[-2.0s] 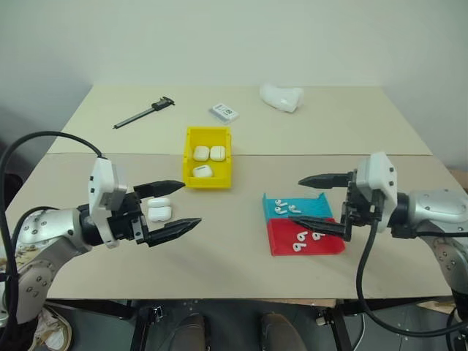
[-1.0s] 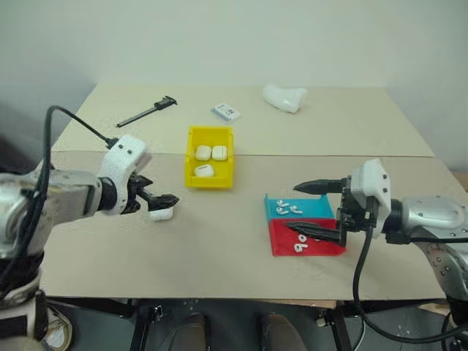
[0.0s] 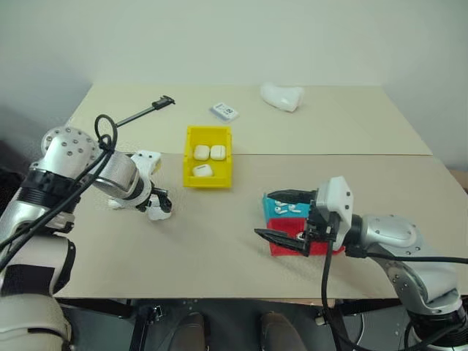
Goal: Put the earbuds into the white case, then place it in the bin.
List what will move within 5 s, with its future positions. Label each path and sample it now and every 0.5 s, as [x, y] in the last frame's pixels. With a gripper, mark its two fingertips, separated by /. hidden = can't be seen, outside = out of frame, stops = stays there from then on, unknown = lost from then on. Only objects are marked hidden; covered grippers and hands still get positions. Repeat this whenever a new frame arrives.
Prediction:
white earbud case: [159, 210] [159, 210] [159, 210] [158, 202] [150, 161] [209, 153] [246, 165] [259, 171] [262, 170] [265, 167] [268, 165]
white earbud: hidden hidden hidden hidden [318, 236] [318, 236] [318, 236] [318, 236] [320, 208] [324, 162] [314, 127]
left gripper: [144, 207]/[169, 210] [148, 211]/[173, 212] [152, 213]/[174, 215] [150, 205]/[171, 207] [144, 163]/[168, 170] [205, 149]/[225, 176] [242, 158]/[261, 193] [254, 164]/[275, 199] [258, 163]/[279, 198] [260, 161]/[280, 196] [265, 159]/[283, 193]
right gripper: [266, 195]/[254, 230] [263, 198]/[251, 232] [263, 198]/[250, 232] [264, 198]/[252, 232] [273, 190]/[263, 226] [301, 182]/[290, 216] [310, 212]/[307, 238] [316, 227]/[315, 245] [319, 203]/[317, 216] [321, 157]/[318, 166] [311, 121]/[307, 129]

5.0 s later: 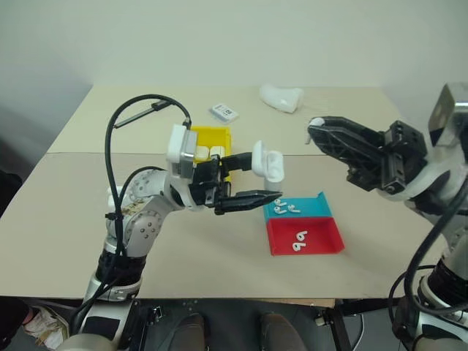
white earbud case: [268, 165] [273, 170] [274, 170] [276, 172] [276, 172] [271, 168] [258, 159] [252, 162] stops
white earbud: [314, 127] [286, 146] [288, 138] [284, 147] [280, 157] [276, 160] [262, 150] [255, 153] stops
left gripper: [265, 159]/[283, 193] [269, 164]/[286, 200] [271, 163]/[287, 200] [273, 165]/[288, 201] [273, 165]/[288, 200] [267, 162]/[284, 197] [254, 153]/[273, 185] [248, 155]/[267, 187] [245, 158]/[265, 189] [248, 157]/[268, 189] [248, 156]/[269, 188]
right gripper: [311, 121]/[307, 129] [282, 140]/[279, 149] [284, 132]/[281, 142] [282, 140]/[277, 150] [280, 146]/[274, 161] [291, 137]/[279, 173] [307, 149]/[296, 181] [301, 184]/[295, 203] [296, 200]/[292, 214] [294, 203]/[291, 215] [293, 207]/[292, 213]

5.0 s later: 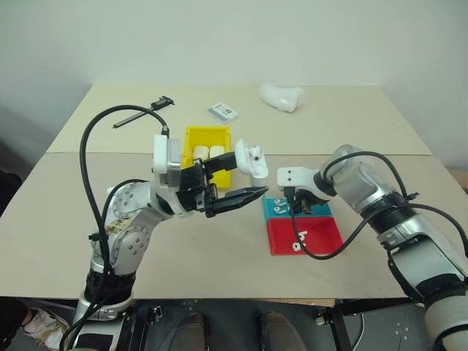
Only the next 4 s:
white earbud case: [252, 162] [257, 159] [266, 158] [268, 155] [269, 156] [275, 160] [284, 166] [254, 143] [195, 132]
white earbud: [255, 153] [261, 151] [268, 151] hidden [273, 149] [277, 153] hidden hidden hidden
white earbud: hidden [294, 154] [287, 137] [274, 153] [275, 160] [280, 165] [288, 171] hidden hidden
left gripper: [248, 156]/[269, 188] [252, 154]/[271, 186] [262, 154]/[279, 184] [265, 151]/[282, 180] [266, 152]/[283, 181] [272, 154]/[287, 183] [279, 156]/[294, 184] [248, 135]/[264, 161] [188, 142]/[207, 138]
right gripper: [293, 207]/[292, 213] [292, 153]/[289, 159] [285, 130]/[280, 138] [271, 143]/[267, 158] [268, 143]/[264, 164] [263, 140]/[260, 151] [246, 159]/[244, 164] [279, 138]/[277, 142] [271, 173]/[269, 175]

